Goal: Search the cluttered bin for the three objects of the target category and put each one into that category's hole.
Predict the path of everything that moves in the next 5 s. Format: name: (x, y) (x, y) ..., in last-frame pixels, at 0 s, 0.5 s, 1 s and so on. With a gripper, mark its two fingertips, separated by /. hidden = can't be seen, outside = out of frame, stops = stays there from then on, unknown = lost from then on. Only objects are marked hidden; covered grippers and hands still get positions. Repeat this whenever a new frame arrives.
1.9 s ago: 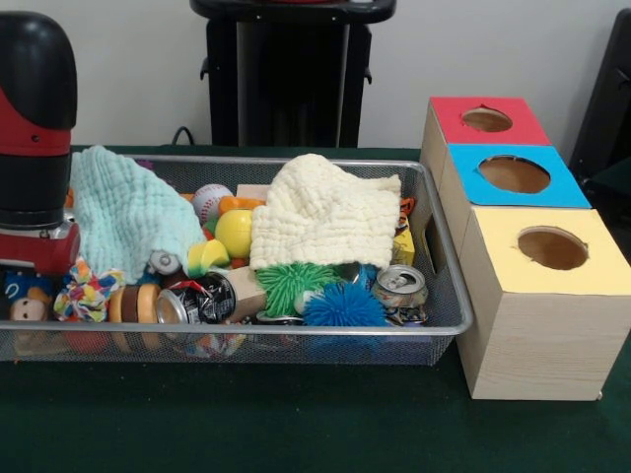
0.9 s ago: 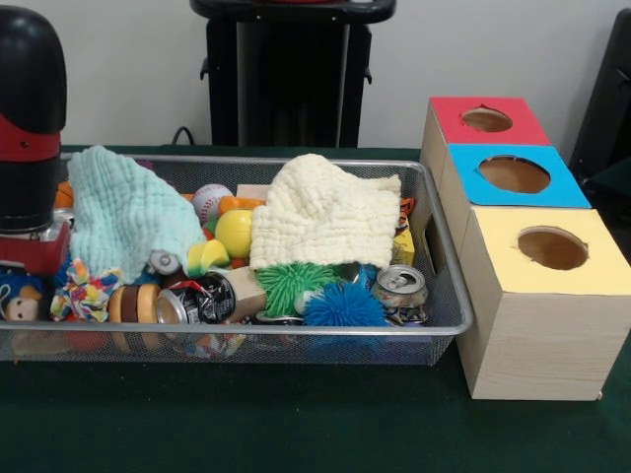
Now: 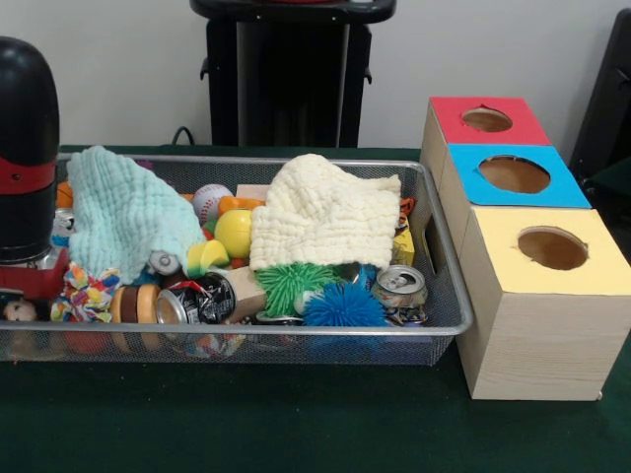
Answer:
brown plush monkey: (23, 319) (33, 315) (44, 296) (69, 239) (64, 200) (111, 186) (164, 172) (242, 148) (313, 139) (383, 122) (428, 86)
blue spiky ball: (32, 274) (35, 266) (44, 250) (61, 220) (35, 267) (31, 272) stops
gripper: (30, 351)/outside (14, 351)/(14, 351) (27, 325)/(27, 325) (36, 267)/(36, 267) (23, 231)/(23, 231) (65, 221)/(65, 221) (138, 207)/(138, 207) (212, 186)/(212, 186) (288, 177)/(288, 177) (366, 160)/(366, 160) (412, 125)/(412, 125)

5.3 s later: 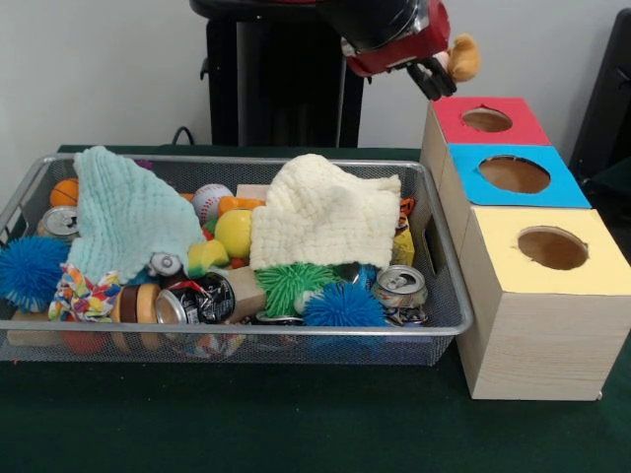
brown plush monkey: (457, 59) (485, 69) (503, 104) (525, 108) (530, 101) (521, 97) (516, 99) (511, 108) (510, 107) (506, 104) (503, 107)
gripper: (443, 95)/(443, 95) (468, 115)/(468, 115) (486, 149)/(486, 149) (512, 144)/(512, 144) (517, 131)/(517, 131) (502, 131)/(502, 131) (503, 126)/(492, 130) (509, 121)/(479, 130) (504, 116)/(474, 126) (499, 105)/(468, 116) (496, 104)/(465, 116)

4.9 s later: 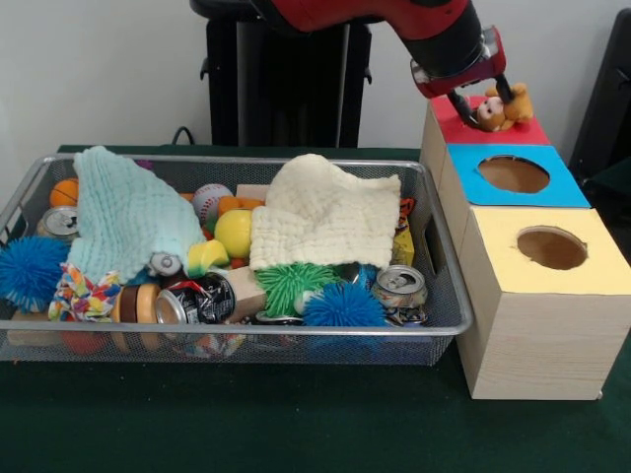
cream cloth: (324, 215) (324, 215) (324, 215) (324, 215) (324, 215) (324, 215) (326, 218) (331, 215) (331, 216) (321, 217) (301, 221)
green spiky toy with eyes: (294, 283) (294, 283) (294, 283) (294, 283) (294, 283) (294, 283) (294, 285) (299, 279) (298, 280) (283, 279) (260, 279)
light blue cloth: (131, 215) (131, 215) (130, 215) (130, 215) (130, 215) (130, 215) (130, 215) (130, 215) (130, 215) (128, 215) (118, 215)
yellow smiley ball: (238, 233) (238, 233) (238, 233) (238, 233) (238, 233) (238, 233) (238, 233) (238, 233) (237, 233) (229, 232) (205, 233)
crumpled multicolored paper: (84, 297) (84, 297) (82, 297) (82, 297) (82, 297) (82, 297) (82, 297) (82, 297) (82, 297) (79, 297) (53, 292)
toy hamburger: (136, 316) (136, 316) (135, 316) (135, 316) (135, 316) (135, 316) (135, 316) (135, 316) (135, 316) (132, 316) (111, 316)
crushed black can: (195, 305) (195, 305) (194, 305) (194, 305) (194, 305) (194, 305) (194, 305) (194, 305) (194, 305) (191, 305) (171, 304)
wooden cube: (240, 295) (240, 295) (240, 295) (240, 295) (240, 295) (240, 295) (240, 295) (240, 295) (240, 295) (237, 296) (220, 300)
yellow and green soft toy: (207, 258) (207, 258) (207, 258) (207, 258) (207, 258) (207, 258) (207, 258) (207, 258) (207, 258) (203, 258) (186, 263)
gripper: (498, 104)/(467, 116) (492, 102)/(462, 116) (442, 123)/(414, 136) (373, 157)/(347, 168) (330, 179)/(300, 187) (302, 200)/(270, 208) (309, 248)/(275, 256) (316, 268)/(288, 275) (297, 278)/(296, 278) (268, 269)/(268, 269) (224, 269)/(224, 269)

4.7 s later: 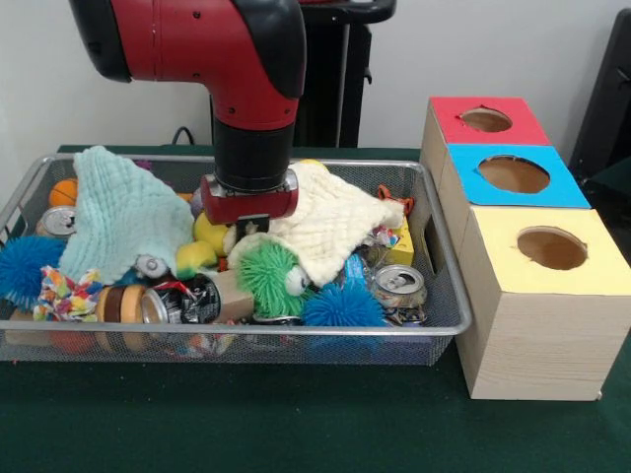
cream cloth: (312, 220) (293, 222) (279, 223) (271, 221) (255, 216) (228, 200) (197, 169) (177, 155) (170, 177) (167, 206) (181, 207)
green spiky toy with eyes: (271, 277) (253, 280) (240, 282) (235, 281) (226, 276) (200, 253) (151, 194) (128, 162) (115, 195) (104, 238) (128, 239)
light blue cloth: (124, 215) (113, 215) (105, 215) (101, 215) (98, 216) (93, 217) stops
yellow smiley ball: (217, 232) (197, 234) (182, 235) (175, 234) (166, 230) (143, 210) (84, 177) (35, 184) (35, 190) stops
blue spiky ball: (29, 270) (28, 262) (27, 256) stops
crumpled multicolored paper: (68, 297) (42, 289) (27, 284) (23, 282) stops
toy hamburger: (122, 316) (104, 316) (92, 316) (86, 316) (81, 316) (76, 316) stops
crushed black can: (181, 305) (164, 303) (152, 303) (147, 303) (140, 303) (132, 304) (128, 306) stops
wooden cube: (230, 298) (213, 302) (203, 304) (199, 305) (196, 304) (192, 302) stops
yellow and green soft toy: (196, 259) (179, 265) (167, 268) (161, 268) (155, 267) (143, 263) (136, 261) (149, 268) stops
gripper: (249, 267)/(249, 267) (216, 270)/(216, 270) (202, 271)/(201, 271) (194, 272)/(194, 272) (182, 269)/(182, 269) (164, 233)/(164, 233) (143, 145)/(142, 145) (120, 109)/(120, 109) (118, 143)/(118, 143) (100, 188)/(100, 188) (119, 191)/(119, 191)

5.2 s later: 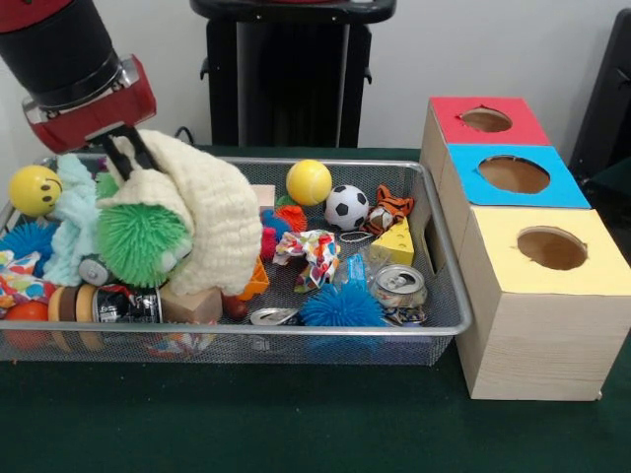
cream cloth: (187, 207) (227, 200) (284, 197) (300, 213) (292, 229) (289, 232) stops
green spiky toy with eyes: (141, 238) (195, 217) (262, 211) (282, 246) (277, 276) stops
gripper: (137, 188)/(137, 188) (204, 167)/(203, 167) (266, 164)/(266, 164) (286, 196)/(286, 196) (286, 229)/(268, 238) (295, 227)/(261, 244) (279, 229)/(245, 245) (240, 214)/(206, 229) (201, 200)/(165, 214) (173, 216)/(139, 228) (180, 233)/(149, 246)

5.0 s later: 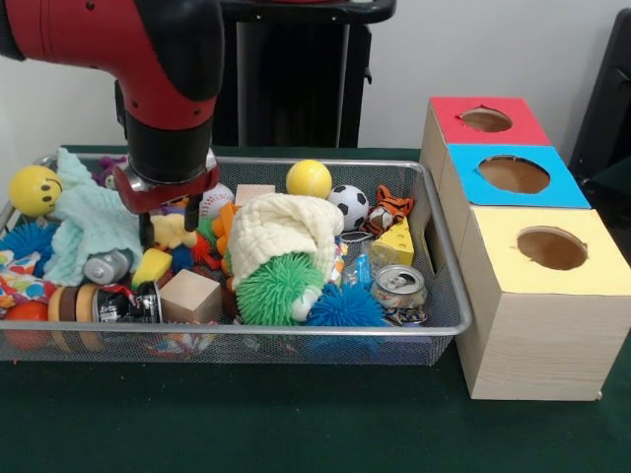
yellow plush duck: (172, 231) (177, 224) (173, 217) (169, 219) (168, 222) (170, 223) (171, 224) (171, 224) (172, 224) (170, 222) (170, 214)
gripper: (180, 233)/(149, 246) (200, 228)/(169, 240) (182, 238)/(182, 238) (184, 246)/(184, 246) (205, 229)/(205, 229) (225, 178)/(225, 178) (200, 183)/(200, 183) (184, 202)/(168, 209) (186, 219)/(155, 232) (172, 223)/(141, 236) (165, 206)/(134, 218)

